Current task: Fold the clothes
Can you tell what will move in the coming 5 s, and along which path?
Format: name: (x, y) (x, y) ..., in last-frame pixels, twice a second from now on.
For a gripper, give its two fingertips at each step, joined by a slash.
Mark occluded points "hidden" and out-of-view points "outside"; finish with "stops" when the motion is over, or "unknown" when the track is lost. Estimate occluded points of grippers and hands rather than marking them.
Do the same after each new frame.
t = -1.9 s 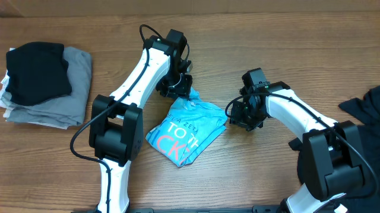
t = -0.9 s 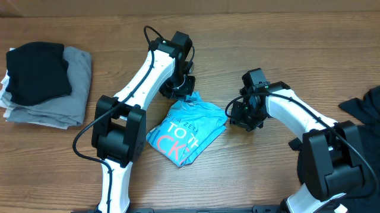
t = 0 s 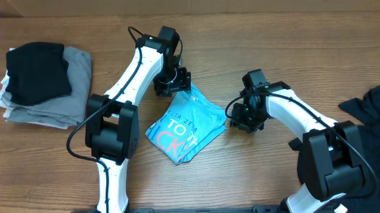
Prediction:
light blue printed T-shirt: (186, 125) (185, 124) (185, 124) (194, 131) (203, 129) (214, 123) (218, 123) (219, 124) (157, 97) (79, 70) (55, 71)
robot's left gripper: (172, 95)/(190, 92) (159, 101)/(180, 100) (158, 101)/(180, 101) (157, 103)/(179, 103) (159, 108)/(180, 107) (171, 99)/(195, 96) (188, 104)/(209, 103) (212, 112)/(215, 112) (165, 79)/(167, 79) (62, 62)/(65, 61) (21, 52)/(23, 50)
robot's right gripper: (231, 125)/(239, 127) (206, 130)/(215, 133) (206, 128)/(208, 129) (226, 147)/(228, 147) (233, 139)/(237, 139) (240, 112)/(246, 112) (241, 114)/(246, 114) (241, 116)/(248, 115) (266, 94)/(274, 94) (272, 96)/(280, 97) (272, 98)/(280, 99)

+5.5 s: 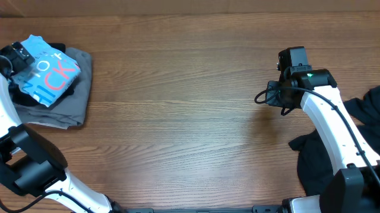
robot's left gripper: (0, 75)/(27, 57) (28, 50)/(54, 33) (88, 97)/(118, 84) (75, 92)/(113, 86) (63, 141)/(106, 136) (68, 162)/(110, 156) (68, 162)/(110, 157) (69, 162)/(110, 157) (69, 162)/(110, 157) (69, 162)/(110, 157) (94, 127)/(127, 125)
robot's right gripper: (272, 99)/(280, 100) (253, 85)/(281, 90) (246, 88)/(271, 93) (277, 90)/(309, 98) (292, 112)/(325, 122) (291, 116)/(325, 126) (291, 124)/(323, 130) (268, 121)/(300, 117) (266, 123)/(298, 118) stops

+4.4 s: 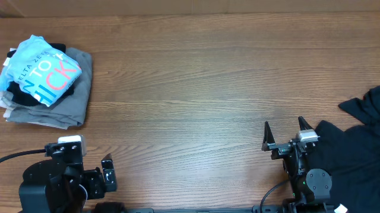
robot's left gripper: (69, 162)/(110, 157) (84, 131)/(118, 125) (106, 123)/(138, 125) stops

